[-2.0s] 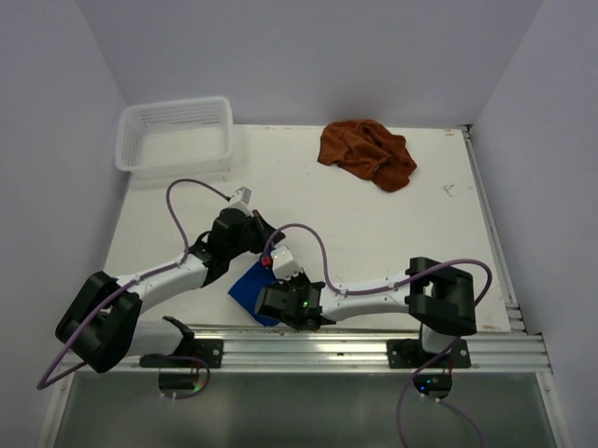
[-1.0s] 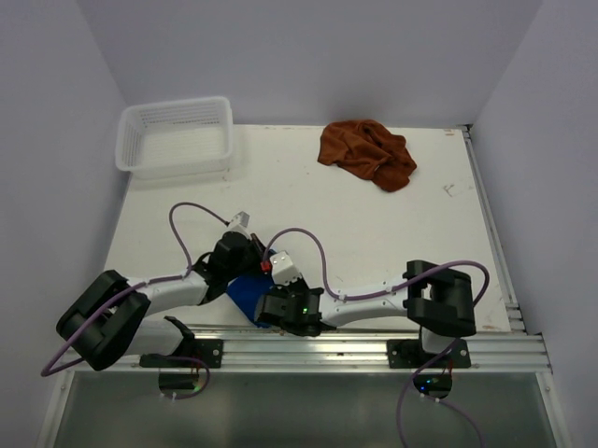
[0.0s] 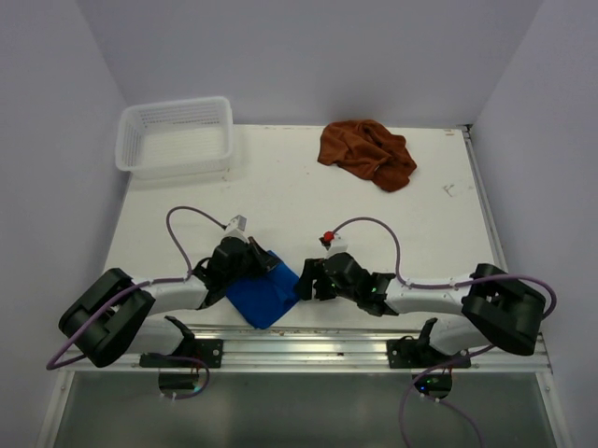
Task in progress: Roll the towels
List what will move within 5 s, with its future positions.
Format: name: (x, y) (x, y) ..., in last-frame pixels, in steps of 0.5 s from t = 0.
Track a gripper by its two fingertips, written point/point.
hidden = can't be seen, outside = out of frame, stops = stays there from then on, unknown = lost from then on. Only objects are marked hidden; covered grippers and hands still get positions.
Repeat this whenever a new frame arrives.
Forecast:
blue towel: (264, 290) (266, 291) (267, 291) (266, 291) (262, 295) (259, 296) (258, 298) stops
robot's left gripper: (278, 259)/(278, 259) (278, 259)/(278, 259) (280, 253)/(280, 253) (283, 235)/(286, 234) (279, 255)/(282, 254) (275, 266)/(277, 265) (273, 268)/(274, 267) (271, 269)/(273, 268) (268, 271)/(270, 270) (267, 271)/(269, 270) (270, 252)/(272, 251)
robot's right gripper: (294, 288)/(312, 285) (293, 290)/(299, 288) (296, 287)/(300, 286) (298, 289)/(302, 286) (285, 299)/(288, 296) (282, 301)/(286, 297) (276, 309)/(293, 293) (284, 288)/(301, 284) (272, 300)/(285, 297) (273, 302)/(279, 299) (282, 294)/(288, 290)

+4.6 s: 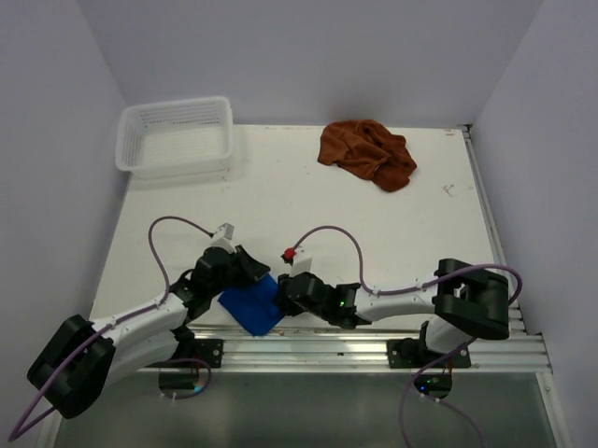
blue towel: (253, 301) (256, 299) (259, 296) (259, 301) (258, 300) (257, 300) (257, 300) (256, 300) (261, 292) stops
robot's left gripper: (267, 267)/(268, 267) (270, 254)/(272, 253) (273, 254)/(275, 253) (270, 274)/(272, 273) (268, 274)/(269, 274) (267, 275)/(268, 275) (265, 277)/(266, 276) (262, 273)/(267, 272) (260, 263)/(268, 261) (264, 266)/(271, 264) (264, 273)/(271, 270)
robot's right gripper: (275, 299)/(281, 297) (280, 295)/(285, 291) (272, 300)/(277, 296) (268, 309)/(278, 299) (269, 312)/(288, 296) (267, 305)/(288, 294) (266, 311)/(278, 304) (273, 304)/(280, 300) (273, 299)/(280, 295) (268, 303)/(274, 298) (266, 308)/(279, 297)

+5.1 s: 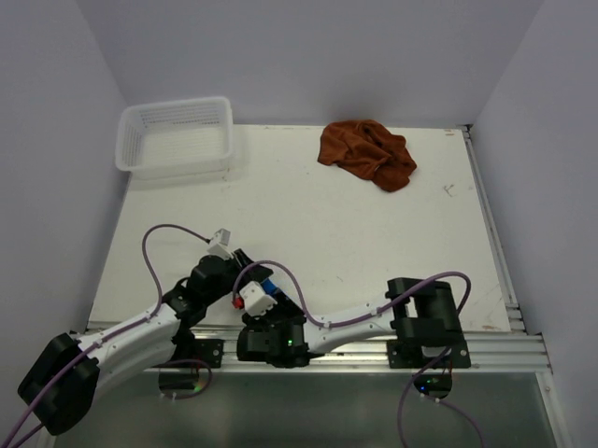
blue towel: (262, 295) (262, 296) (259, 296) (256, 296) (258, 291) (264, 280) stops
robot's left gripper: (264, 273)/(271, 271) (263, 275)/(270, 272) (261, 277)/(268, 274) (260, 278)/(267, 276) (248, 266)/(264, 261) (234, 257)/(255, 252) (228, 255)/(250, 248) (232, 255)/(253, 249) (233, 275)/(261, 268) (239, 284)/(266, 274) (253, 279)/(282, 267)
robot's right gripper: (268, 311)/(285, 297) (262, 304)/(288, 287) (258, 317)/(282, 299) (264, 313)/(278, 301) (264, 312)/(273, 303) (271, 298)/(281, 292) (264, 292)/(276, 286) (261, 298)/(286, 283) (263, 294)/(292, 277) (283, 300)/(311, 284) (301, 294)/(331, 281)

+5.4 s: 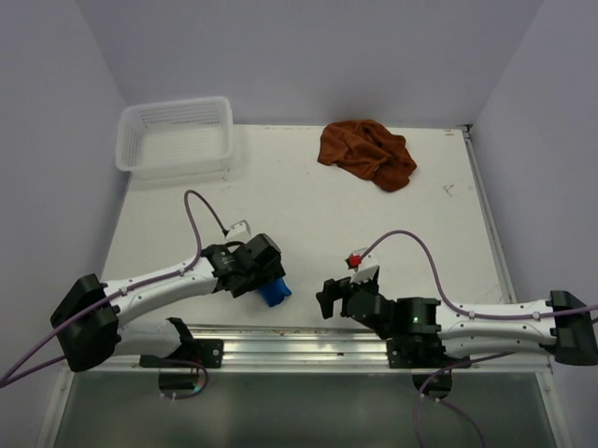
blue towel: (267, 278) (267, 278) (267, 277) (268, 277) (264, 270) (247, 232) (219, 165) (196, 128) (201, 137) stops
robot's left gripper: (250, 286)/(280, 273) (248, 283)/(277, 270) (249, 276)/(273, 265) (257, 275)/(271, 269) (255, 271)/(267, 266) (244, 236)/(255, 232) (207, 149)/(217, 143) (181, 136)/(189, 129) (198, 143)/(205, 137) (200, 150)/(209, 142) (198, 152)/(215, 138)
robot's right gripper: (317, 294)/(347, 283) (326, 295)/(356, 285) (329, 298)/(359, 287) (331, 299)/(361, 289) (333, 299)/(363, 289) (330, 290)/(361, 282) (324, 275)/(356, 269) (310, 268)/(341, 261) (308, 272)/(337, 265) (306, 266)/(336, 260) (306, 264)/(335, 258)

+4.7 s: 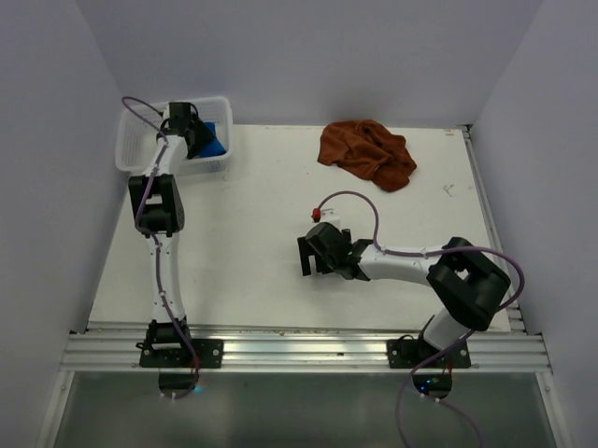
brown towel: (367, 153) (367, 153) (367, 153) (367, 153) (366, 153) (361, 153) (355, 170) (336, 250) (335, 255) stops
robot's left gripper: (199, 152)/(212, 139) (198, 152)/(217, 136) (192, 139)/(212, 122) (179, 137)/(204, 121) (200, 144)/(233, 136) (232, 203)/(261, 203) (235, 201)/(264, 203) (239, 225)/(267, 224) (256, 252)/(281, 251) (278, 255)/(292, 254) (270, 247)/(270, 247)
robot's right gripper: (306, 265)/(335, 259) (306, 264)/(335, 258) (305, 265)/(334, 259) (307, 252)/(338, 247) (357, 174)/(374, 180) (365, 168)/(378, 175) (360, 199)/(360, 199) (345, 283)/(363, 285) (347, 277)/(366, 279) (357, 276)/(375, 279) (367, 282)/(385, 287)

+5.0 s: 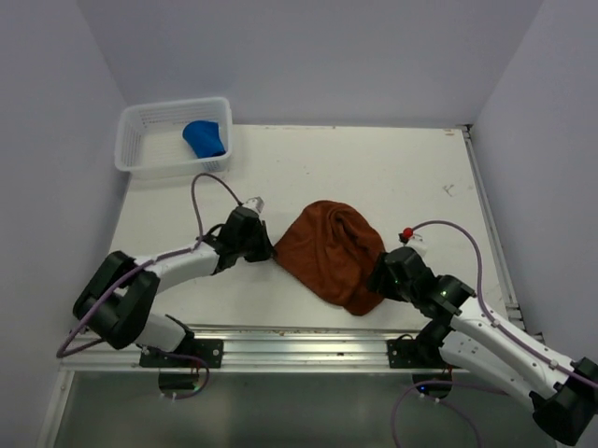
brown towel: (333, 256) (298, 256) (283, 250) (273, 242) (274, 239) (282, 241) (290, 242) (290, 239) (280, 218) (291, 236) (291, 236)
robot's left gripper: (275, 252)/(275, 252) (215, 220)/(215, 220) (214, 219)/(214, 219) (196, 197)/(196, 197) (173, 179)/(173, 179) (191, 209)/(191, 209) (202, 211)/(202, 211) (205, 212)/(205, 212) (200, 182)/(200, 182) (202, 196)/(202, 196) (204, 197)/(204, 197)
robot's right gripper: (367, 282)/(385, 286) (363, 289)/(382, 294) (360, 288)/(376, 293) (360, 278)/(360, 278) (378, 222)/(381, 222) (364, 250)/(378, 252) (376, 241)/(387, 246) (374, 232)/(374, 232) (361, 189)/(361, 189) (359, 256)/(380, 254) (376, 256)/(388, 260)

